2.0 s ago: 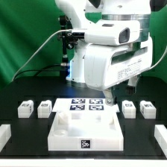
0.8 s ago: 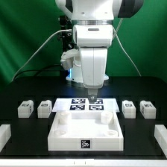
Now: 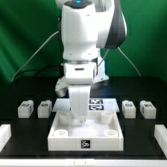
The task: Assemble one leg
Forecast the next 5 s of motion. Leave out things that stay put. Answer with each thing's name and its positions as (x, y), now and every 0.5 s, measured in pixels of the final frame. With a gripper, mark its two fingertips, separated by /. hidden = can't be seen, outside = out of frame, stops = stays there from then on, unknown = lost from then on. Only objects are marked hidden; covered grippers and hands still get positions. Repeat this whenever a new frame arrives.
white square tabletop: (86, 130) (86, 130) (87, 132) (89, 133) (110, 138) (125, 143) (127, 144) stops
gripper: (81, 123)/(82, 112) (81, 122)/(81, 114) (81, 119)/(81, 118) (81, 119)/(81, 118) (103, 126)/(103, 125) (116, 131)/(116, 130) (116, 134)/(115, 128) (116, 138)/(114, 125) (116, 138)/(114, 125) (122, 123)/(128, 112) (132, 118)/(151, 110)

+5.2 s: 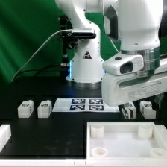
gripper: (133, 117)/(156, 110) (140, 113)/(164, 110) (139, 111)/(164, 109) (139, 111)/(164, 109) (138, 106)/(162, 104) (140, 105)/(164, 104) (143, 108)/(166, 107) (143, 109)/(165, 108) (144, 110)/(162, 108) (148, 109)/(158, 109) (148, 109)/(158, 109)

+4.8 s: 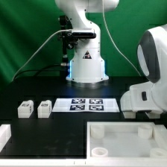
white table leg with tags: (151, 109) (150, 102) (149, 81) (146, 79) (143, 79) (145, 90) (151, 108) (157, 126) (160, 131) (159, 128) (158, 128)
gripper: (148, 109)/(158, 109) (147, 100)/(157, 99) (144, 73)/(157, 71) (139, 75)/(153, 73) (135, 70)/(150, 68) (144, 91)/(159, 89) (150, 111)/(165, 109) (149, 118)/(164, 116) (152, 123)/outside (151, 118)/(165, 116) (150, 119)/(164, 117)

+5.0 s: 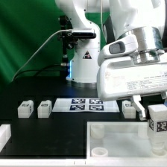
white table leg with tags: (158, 128) (158, 132) (158, 136) stops
gripper: (150, 119)/(164, 117) (150, 122)/(165, 120) (150, 127)/(164, 125) (144, 128)/outside (140, 129)/outside (140, 129)/outside (144, 121)/outside (147, 126)/outside (143, 128)/outside (150, 126)/(165, 122) (149, 126)/(166, 125)

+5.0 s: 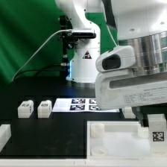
white table leg with tags: (157, 136) (156, 136) (160, 137) (160, 137) (159, 137) (159, 137) (156, 137) (158, 138) (160, 138) (161, 139) (161, 139)
gripper: (149, 126)/(166, 125) (152, 124)/(164, 127) (163, 124)/outside (151, 122)/outside (147, 126)/outside (136, 132)/outside (147, 129)/(164, 129) (151, 127)/(160, 132) (163, 125)/outside (151, 125)/outside (146, 128)/outside

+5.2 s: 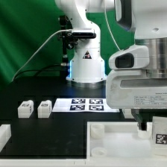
gripper: (148, 130)/outside (157, 130)/outside (154, 129)/(163, 134) (156, 128)/(163, 135) (149, 128)/outside (144, 131)/outside (152, 130)/outside (155, 127)/(160, 133) (156, 126)/(161, 135) (148, 126)/outside (147, 130)/outside

